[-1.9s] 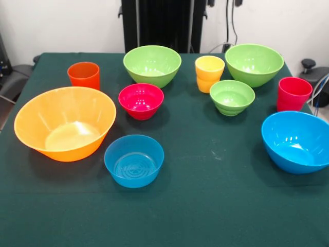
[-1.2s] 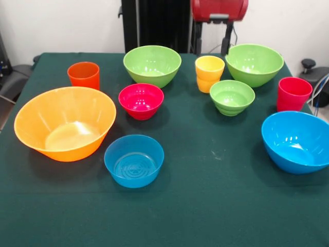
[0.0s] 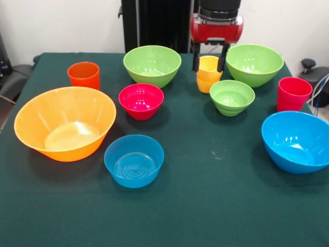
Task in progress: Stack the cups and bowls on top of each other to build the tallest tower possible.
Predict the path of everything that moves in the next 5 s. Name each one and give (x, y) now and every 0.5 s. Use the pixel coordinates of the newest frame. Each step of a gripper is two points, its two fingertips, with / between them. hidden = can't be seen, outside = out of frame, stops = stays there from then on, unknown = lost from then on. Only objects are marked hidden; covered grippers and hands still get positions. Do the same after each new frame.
gripper: (219, 70)/(200, 70) (211, 77)/(194, 76) (208, 79)/(191, 77) (207, 80)/(190, 78) (207, 79)/(190, 78) (208, 78)/(191, 77) (208, 78)/(191, 77) (208, 78)/(191, 77) (206, 77)/(189, 75) (209, 68)/(191, 66) (227, 45)/(207, 42)

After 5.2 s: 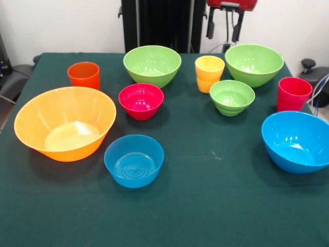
gripper: (232, 41)/(213, 38) (232, 44)/(214, 40) (226, 56)/(208, 53) (224, 63)/(206, 60) (229, 71)/(212, 68) (235, 71)/(219, 68) (238, 69)/(222, 67) (237, 73)/(221, 71) (237, 77)/(221, 76) (234, 75)/(219, 74) (224, 68)/(209, 65)

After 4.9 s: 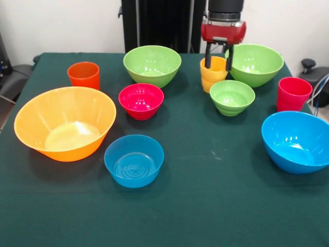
gripper: (226, 69)/(210, 67) (219, 62)/(205, 59) (218, 59)/(204, 56) (222, 56)/(208, 54) (223, 50)/(209, 48) (215, 49)/(201, 46) (212, 50)/(198, 46) (212, 52)/(198, 49) (212, 56)/(198, 53) (211, 60)/(197, 57) (212, 62)/(198, 60)

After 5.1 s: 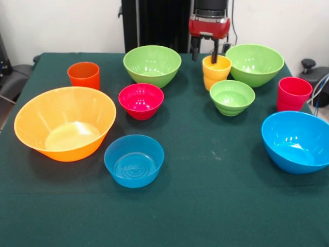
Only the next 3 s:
yellow cup: (216, 73) (215, 69) (219, 67) (220, 58) (220, 46) (216, 40) (216, 46)
gripper: (212, 62)/(198, 60) (207, 62)/(202, 61) (205, 61)/(205, 61) (207, 50)/(207, 50) (207, 37)/(207, 37) (201, 29)/(201, 29) (198, 35)/(198, 35)

